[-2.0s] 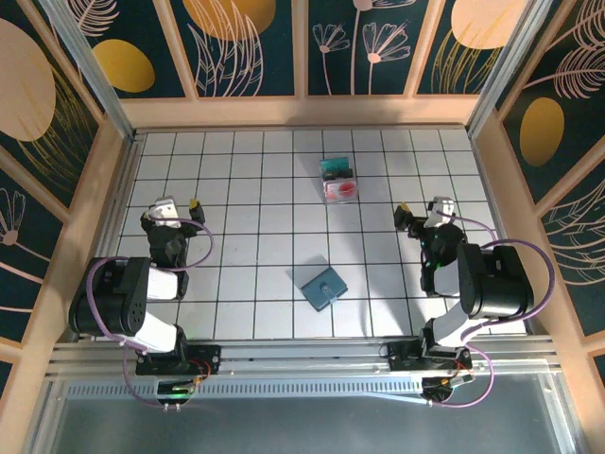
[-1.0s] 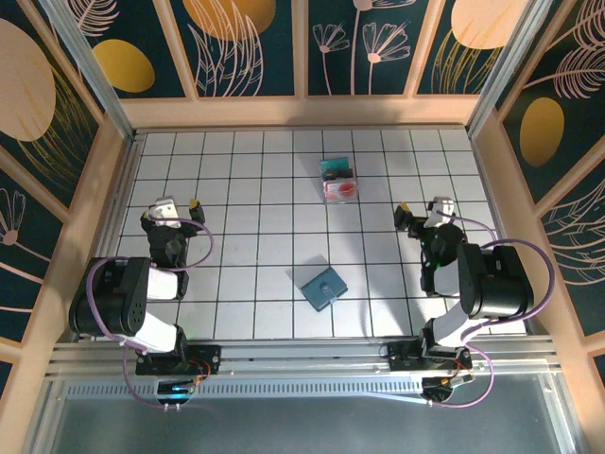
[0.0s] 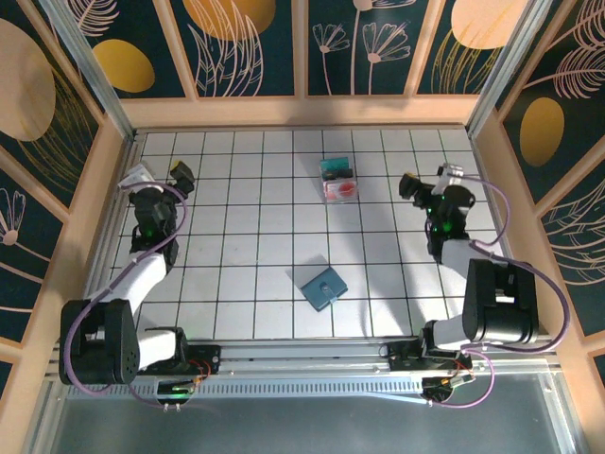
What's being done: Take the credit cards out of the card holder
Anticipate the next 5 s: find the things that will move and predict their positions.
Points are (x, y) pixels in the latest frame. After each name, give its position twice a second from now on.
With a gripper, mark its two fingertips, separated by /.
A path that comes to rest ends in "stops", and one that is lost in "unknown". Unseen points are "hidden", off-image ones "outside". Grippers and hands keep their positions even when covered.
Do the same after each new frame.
clear stand with cards: (338, 181) (338, 181) (338, 181) (338, 181) (333, 181) (320, 188) (307, 194) stops
robot's left gripper: (147, 178)/(176, 161) (225, 160)/(248, 146) (289, 160)/(309, 152) (304, 168)/(321, 162) (312, 173)/(323, 170) (299, 187)/(310, 184) (292, 188)/(305, 184) (284, 179)/(302, 174) (249, 183)/(278, 175) (255, 228)/(279, 224) (283, 261)/(303, 262)
robot's right gripper: (409, 176)/(440, 181) (373, 164)/(395, 171) (355, 171)/(371, 177) (345, 175)/(358, 179) (335, 175)/(348, 179) (322, 183)/(334, 186) (315, 192)/(326, 197) (317, 187)/(333, 193) (330, 196)/(351, 202) (324, 255)/(340, 258) (333, 285)/(349, 290)

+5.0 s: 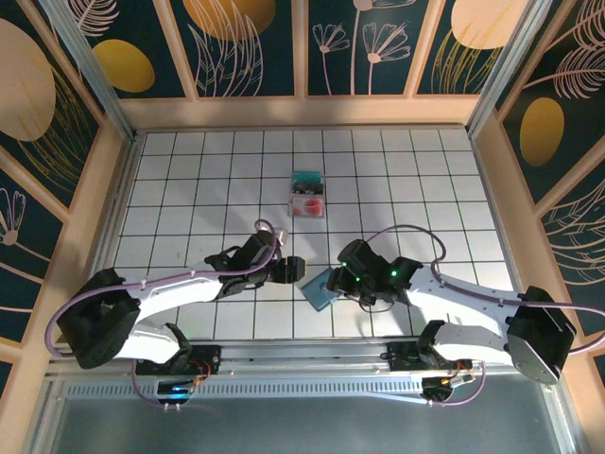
blue card holder wallet: (324, 288) (324, 288) (321, 287) (320, 286) (319, 285) (317, 280) (318, 272) (326, 248) (335, 223) (332, 222) (330, 221)
robot's left gripper: (283, 262)/(303, 263) (293, 274)/(306, 276) (299, 278)/(308, 280) (300, 278)/(308, 280) (301, 279)/(309, 281) (301, 279)/(309, 281) (294, 272)/(307, 274) (267, 226)/(296, 224) (302, 222)/(319, 227) (316, 226)/(327, 231) (311, 223)/(322, 227)
robot's right gripper: (333, 286)/(349, 292) (328, 287)/(344, 295) (322, 277)/(337, 284) (327, 276)/(341, 284) (324, 278)/(338, 286) (319, 274)/(328, 279) (324, 269)/(327, 270) (342, 236)/(344, 237) (343, 220)/(344, 220) (340, 215)/(340, 214) (339, 218)/(340, 217)

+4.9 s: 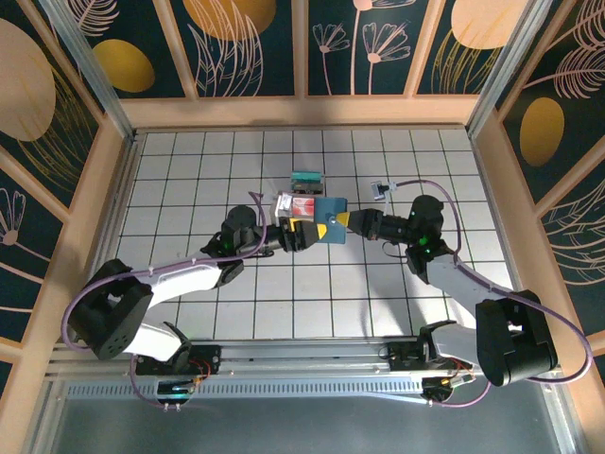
blue card holder wallet: (330, 220) (331, 224) (327, 225) (325, 225) (316, 223) stops
robot's left gripper: (315, 222)/(325, 226) (306, 229)/(317, 234) (313, 229)/(320, 233) (316, 230)/(316, 230) (308, 225)/(309, 225) stops
robot's right gripper: (339, 217)/(340, 217) (340, 218)/(340, 218) (338, 220)/(338, 220) (335, 220)/(334, 221) (333, 198)/(343, 197) (327, 222)/(341, 225) (317, 222)/(329, 225) (316, 225)/(324, 226) (322, 223)/(323, 223) stops

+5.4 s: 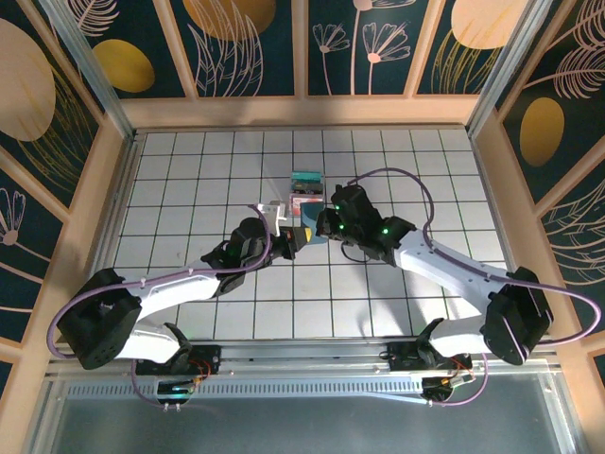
robot's left gripper: (307, 227)/(307, 227) (306, 226)/(306, 226) (307, 222)/(307, 222) (307, 218)/(308, 219) (310, 221)/(310, 221) (312, 225)/(312, 225) (311, 227)/(311, 228) (311, 227)/(311, 228) (309, 220)/(317, 238) (311, 218)/(323, 232) (307, 218)/(322, 226)
robot's right gripper: (322, 220)/(323, 220) (336, 217)/(336, 218) (333, 211)/(353, 215) (336, 213)/(349, 214) (335, 219)/(343, 218) (337, 224)/(342, 219) (337, 228)/(338, 220) (334, 228)/(334, 227) (330, 229)/(331, 228) (329, 224)/(330, 224) (322, 223)/(323, 223)

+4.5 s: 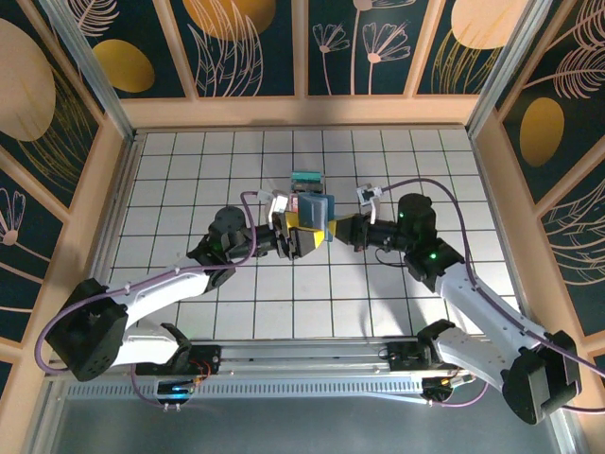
blue card holder wallet: (316, 219) (311, 219) (306, 219) (303, 219) (303, 219) (302, 220) (309, 235) (317, 250) (320, 242) (320, 239) (316, 238)
robot's left gripper: (311, 218)/(323, 231) (306, 218)/(322, 226) (302, 218)/(319, 225) (302, 218)/(317, 223) (300, 217)/(317, 223) (302, 218)/(315, 222) (302, 218)/(313, 221) (306, 217)/(307, 218) (298, 240)/(325, 249) (303, 229)/(333, 238) (311, 232)/(320, 235)
robot's right gripper: (329, 225)/(329, 224) (322, 224)/(323, 223) (323, 227)/(324, 227) (323, 227)/(324, 226) (323, 227)/(324, 226) (322, 226)/(323, 225) (319, 222)/(324, 220) (321, 220)/(321, 220) (337, 217)/(345, 217) (352, 207)/(363, 208) (355, 213)/(366, 214)

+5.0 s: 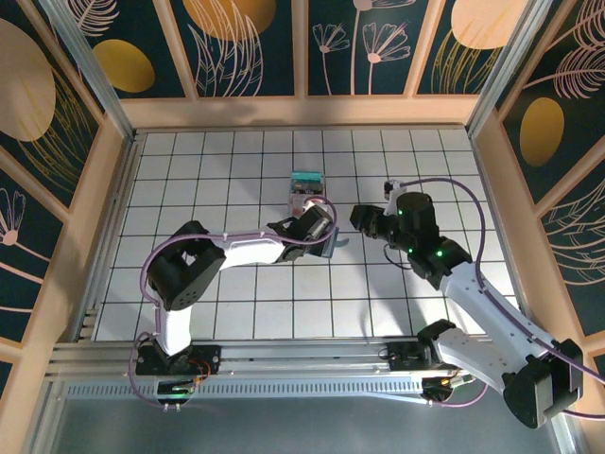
blue card holder wallet: (317, 238) (314, 230) (315, 206) (316, 205) (317, 204) (315, 205) (313, 208) stops
robot's left gripper: (309, 231)/(325, 236) (313, 224)/(314, 224) (304, 201)/(305, 201) (302, 201)/(303, 201) (303, 201)/(304, 201) (301, 202)/(301, 202) (305, 209)/(310, 209) (306, 217)/(321, 216) (304, 211)/(323, 213) (307, 205)/(329, 209) (314, 212)/(334, 215)
robot's right gripper: (353, 211)/(365, 212) (362, 220)/(373, 225) (355, 220)/(362, 225) (342, 220)/(347, 220) (341, 215)/(342, 215) (340, 216)/(340, 216) (337, 215)/(337, 214) (338, 208)/(338, 209) (340, 210)/(341, 210) (336, 211)/(337, 211) (334, 213)/(335, 213)

